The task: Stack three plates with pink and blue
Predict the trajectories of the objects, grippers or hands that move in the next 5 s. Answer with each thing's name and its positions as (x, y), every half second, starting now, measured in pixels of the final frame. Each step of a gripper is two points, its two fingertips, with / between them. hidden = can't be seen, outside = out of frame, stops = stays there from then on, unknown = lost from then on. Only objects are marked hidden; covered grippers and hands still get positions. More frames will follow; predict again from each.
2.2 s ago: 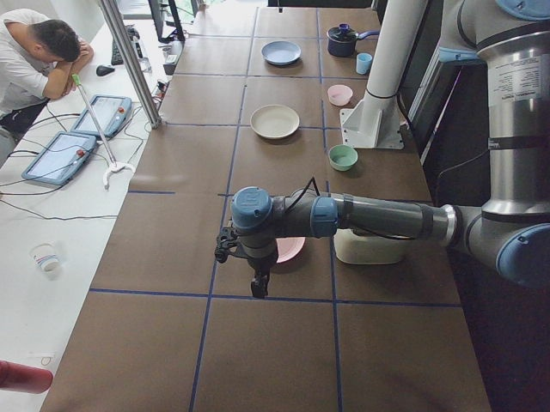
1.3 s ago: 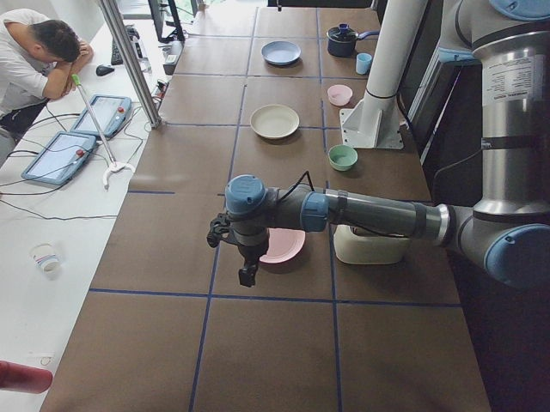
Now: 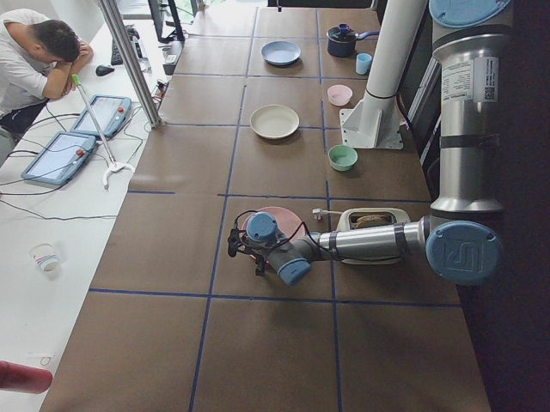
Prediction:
pink plate: (273, 229) (272, 215) (270, 200) (267, 154) (267, 123) (272, 120) stops
robot's left gripper: (262, 269)/(264, 246) (272, 257)/(273, 251) (267, 227)/(267, 226) (253, 170)/(253, 169) (268, 139)/(268, 138) (278, 132)/(278, 131) (275, 138)/(275, 128) (251, 165)/(256, 147) (238, 235)/(250, 213) (270, 296)/(278, 266) (277, 298)/(284, 267)
robot's right gripper: (279, 12)/(278, 6) (279, 12)/(278, 6) (279, 12)/(278, 6) (279, 12)/(278, 6) (279, 13)/(278, 6) (279, 13)/(278, 6) (278, 12)/(276, 6) (277, 12)/(275, 6) (277, 13)/(276, 8) (277, 19)/(276, 13) (276, 37)/(277, 31)

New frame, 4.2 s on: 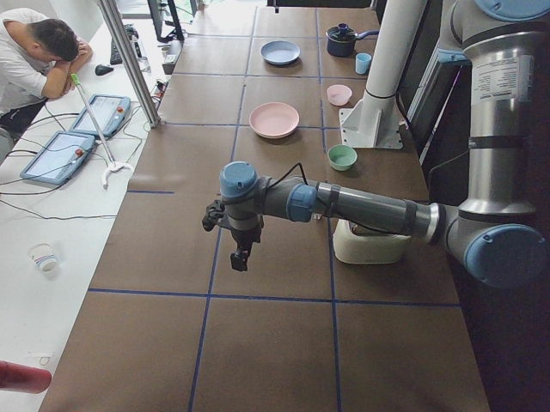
blue plate: (281, 52) (281, 52) (281, 52) (276, 54) (269, 56) (262, 58) (267, 79) (271, 100) (274, 113) (274, 115) (274, 118)
robot's left gripper: (246, 268)/(258, 243) (276, 299)/(284, 268) (277, 298)/(285, 267) (277, 298)/(285, 267) (277, 298)/(285, 267) (277, 298)/(285, 267) (277, 298)/(285, 267) (276, 298)/(284, 267) (276, 298)/(284, 267) (274, 298)/(282, 267) (272, 304)/(280, 273)
robot's right gripper: (277, 14)/(275, 9) (277, 25)/(277, 19) (278, 43)/(278, 38) (280, 48)/(280, 45) (280, 46)/(280, 46) (266, 50)/(267, 50) (266, 71)/(266, 71) (276, 94)/(276, 94) (279, 100)/(280, 99) (268, 86)/(271, 81) (256, 50)/(256, 42)

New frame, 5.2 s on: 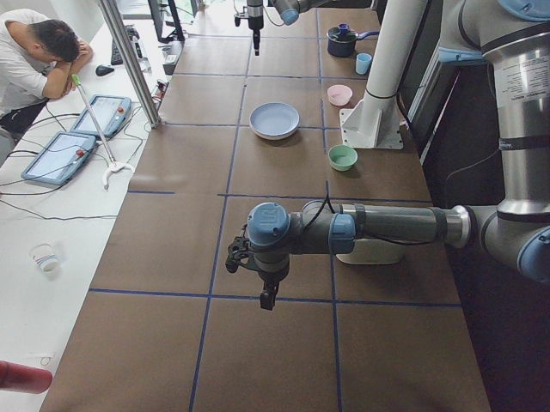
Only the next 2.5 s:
robot's right gripper: (258, 35)/(257, 27) (277, 9)/(273, 2) (288, 6)/outside stops

